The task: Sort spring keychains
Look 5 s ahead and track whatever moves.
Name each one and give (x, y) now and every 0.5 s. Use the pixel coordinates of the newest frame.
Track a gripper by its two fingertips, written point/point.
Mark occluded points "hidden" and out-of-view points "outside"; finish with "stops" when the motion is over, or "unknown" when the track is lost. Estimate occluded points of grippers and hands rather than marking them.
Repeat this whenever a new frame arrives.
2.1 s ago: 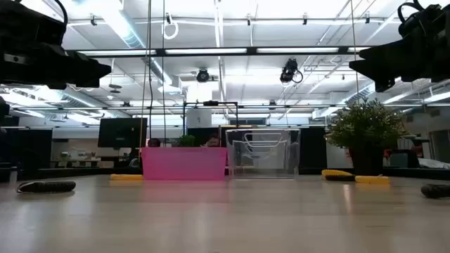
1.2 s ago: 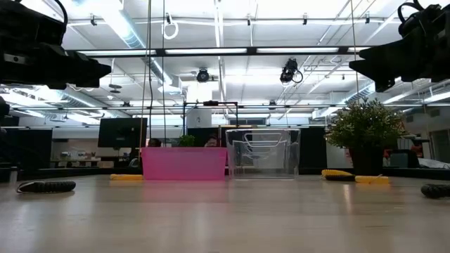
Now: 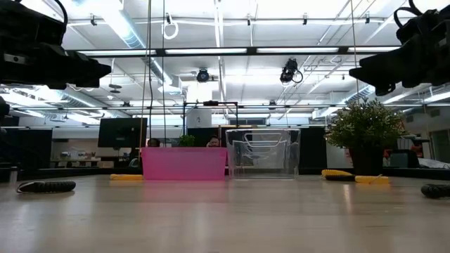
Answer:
robot's right gripper: (360, 65)/(350, 73) (359, 55)/(349, 63) outside outside outside outside outside outside outside (297, 9)/(299, 19) (307, 62)/(313, 66)

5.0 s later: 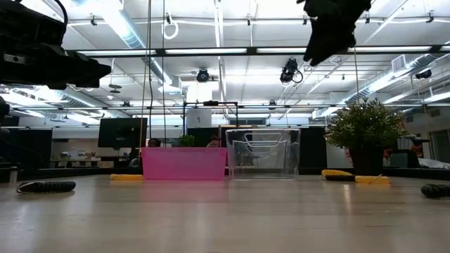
yellow spring keychain: (337, 174) (337, 174) (337, 174) (337, 174) (337, 174) (338, 174) (338, 174) (339, 175) (337, 168) (317, 137) (285, 104)
robot's right gripper: (307, 62)/(313, 66) (313, 76)/(322, 79) (322, 98)/(332, 99) (330, 115)/(340, 116) (334, 143)/(346, 145) (335, 166)/(347, 166) (342, 179)/(354, 178) (350, 179)/(351, 179) (352, 170)/(352, 170) (323, 134)/(323, 134) (283, 98)/(283, 98)

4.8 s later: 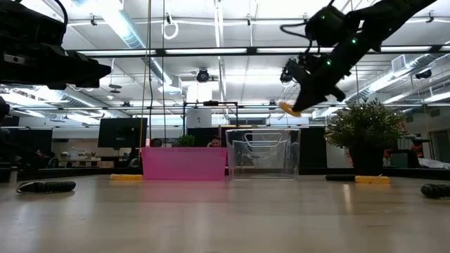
yellow spring keychain: (290, 110) (278, 95) (268, 93) (264, 96) (265, 157) (266, 173) stops
robot's right gripper: (293, 109)/(293, 109) (279, 92)/(279, 92) (270, 95)/(270, 95) (266, 96)/(267, 97) (266, 97)/(270, 99) (263, 95)/(270, 99) (268, 44)/(269, 52) (305, 40)/(306, 48) (346, 102)/(350, 104) (351, 131)/(355, 130) (352, 146)/(356, 145)

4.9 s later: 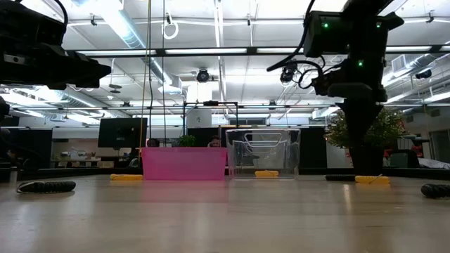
yellow spring keychain: (372, 180) (373, 180) (375, 179) (343, 165) (305, 140) (277, 112) (260, 97) (260, 102) (261, 107) (260, 161) (259, 171)
robot's right gripper: (353, 141)/(357, 140) (378, 180)/(380, 179) (388, 185)/(389, 185) (359, 174)/(359, 174) (276, 129)/(276, 129) (255, 101)/(255, 101) (262, 95)/(262, 95) (270, 110)/(270, 110) (264, 106)/(268, 107) (262, 103)/(271, 106) (263, 72)/(270, 78)

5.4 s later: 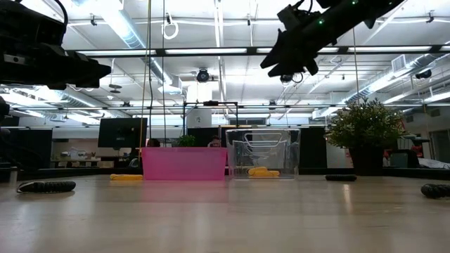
robot's right gripper: (263, 66)/(269, 74) (278, 58)/(281, 70) (303, 27)/(300, 47) outside/(325, 26) outside/(345, 9) outside outside outside outside outside (321, 44)/(321, 44)

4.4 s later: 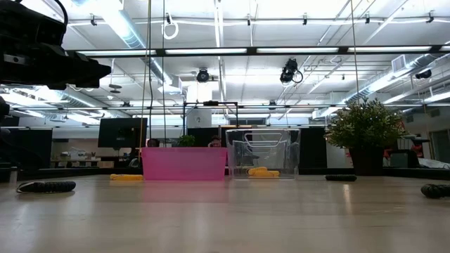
yellow spring keychain: hidden hidden hidden (228, 70) (235, 81) (242, 92) (247, 107) (247, 140) (246, 174) stops
robot's right gripper: outside (373, 41)/(372, 41) (242, 64)/(242, 64) (234, 79)/(234, 79) (245, 94)/(245, 94) (250, 100)/(250, 100) (251, 101)/(252, 101) (251, 101)/(254, 103) (245, 92)/(253, 96) (244, 90)/(251, 94) (289, 27)/(285, 38)

